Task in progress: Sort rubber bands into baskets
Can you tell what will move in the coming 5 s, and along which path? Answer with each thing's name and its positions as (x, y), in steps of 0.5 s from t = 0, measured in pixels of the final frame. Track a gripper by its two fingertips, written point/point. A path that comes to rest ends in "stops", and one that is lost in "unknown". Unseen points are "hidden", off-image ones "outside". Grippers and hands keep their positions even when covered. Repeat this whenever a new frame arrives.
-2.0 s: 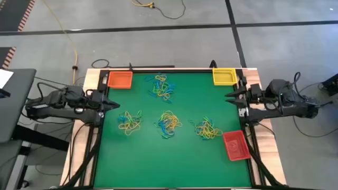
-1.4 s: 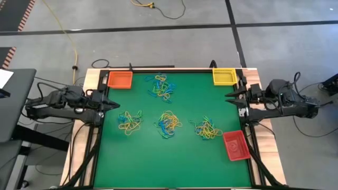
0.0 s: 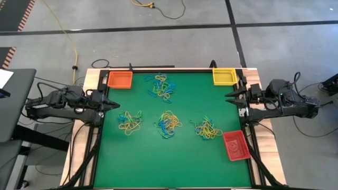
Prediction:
robot's left gripper: (121, 106)/(121, 106) (121, 106)/(121, 106) (121, 106)/(121, 106) (121, 106)/(121, 106) (121, 106)/(121, 106) (121, 106)/(121, 106) (121, 106)/(121, 106) (121, 106)/(121, 106) (121, 104)/(121, 104) (122, 100)/(122, 100) (128, 100)/(128, 100)

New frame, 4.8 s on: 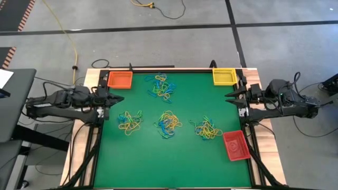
robot's left gripper: (125, 99)/(125, 99) (131, 99)/(131, 101) (135, 108)/(136, 113) (137, 113)/(137, 118) (135, 113)/(136, 119) (134, 116)/(134, 119) (136, 117)/(136, 117) (137, 101)/(137, 101) (120, 77)/(120, 77) (116, 79)/(116, 79) (116, 74)/(119, 77)

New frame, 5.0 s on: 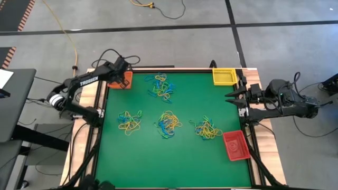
robot's left gripper: (116, 74)/(119, 77) (133, 95)/(135, 98) (138, 113)/(139, 117) (139, 115)/(139, 119) (141, 114)/(142, 116) (141, 114)/(141, 114) (141, 114)/(141, 114) (141, 114)/(141, 114) (141, 113)/(141, 113) (139, 101)/(139, 101) (128, 82)/(128, 82)

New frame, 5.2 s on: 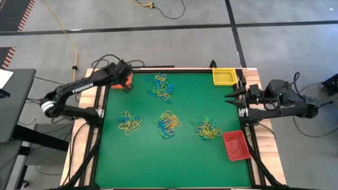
green rubber band: (127, 119) (127, 119) (127, 119) (127, 119) hidden hidden hidden hidden (133, 103) (130, 94) (126, 80)
robot's left gripper: (125, 78)/(125, 78) (120, 76)/(121, 76) (124, 82)/(127, 85) (129, 105)/(130, 109) (129, 116)/(129, 119) (129, 113)/(129, 117) (129, 117)/(129, 119) (136, 114)/(136, 114) (138, 103)/(138, 103) (133, 78)/(133, 78) (121, 69)/(121, 69)

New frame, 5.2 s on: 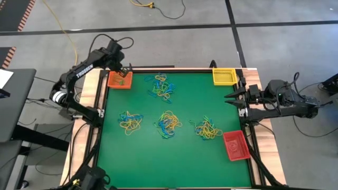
green rubber band: (157, 125) (157, 125) (157, 125) (157, 125) (157, 125) (157, 125) (157, 125) (157, 125) (157, 125) (152, 114) (140, 93)
robot's left gripper: (119, 68)/(119, 68) (118, 74)/(119, 75) (119, 74)/(123, 77) (130, 79)/(133, 83) (134, 99)/(135, 104) (150, 111)/(150, 117) (153, 122)/(152, 127) (156, 123)/(156, 127) (154, 124)/(154, 124) (151, 107)/(151, 107) (134, 79)/(134, 79)

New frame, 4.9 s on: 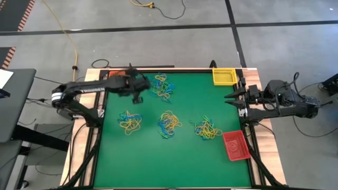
green rubber band: (144, 97) (129, 80) (124, 78) (123, 79) (123, 79) (123, 79) hidden (123, 79) stops
robot's left gripper: (139, 85)/(139, 85) (122, 71)/(122, 71) (116, 73)/(116, 73) (115, 73)/(116, 74) (114, 71)/(117, 74) (121, 74)/(123, 77) (133, 83)/(135, 86) (139, 102)/(140, 106) (144, 112)/(144, 116) (149, 118)/(150, 123) (151, 123)/(151, 127)
robot's right gripper: (225, 102)/(224, 97) (225, 102)/(224, 97) (225, 102)/(224, 97) (225, 102)/(224, 97) (224, 102)/(224, 97) (225, 102)/(224, 97) (225, 102)/(224, 97) (225, 100)/(225, 95) (226, 97)/(225, 92) (201, 107)/(201, 102) (204, 122)/(204, 118)

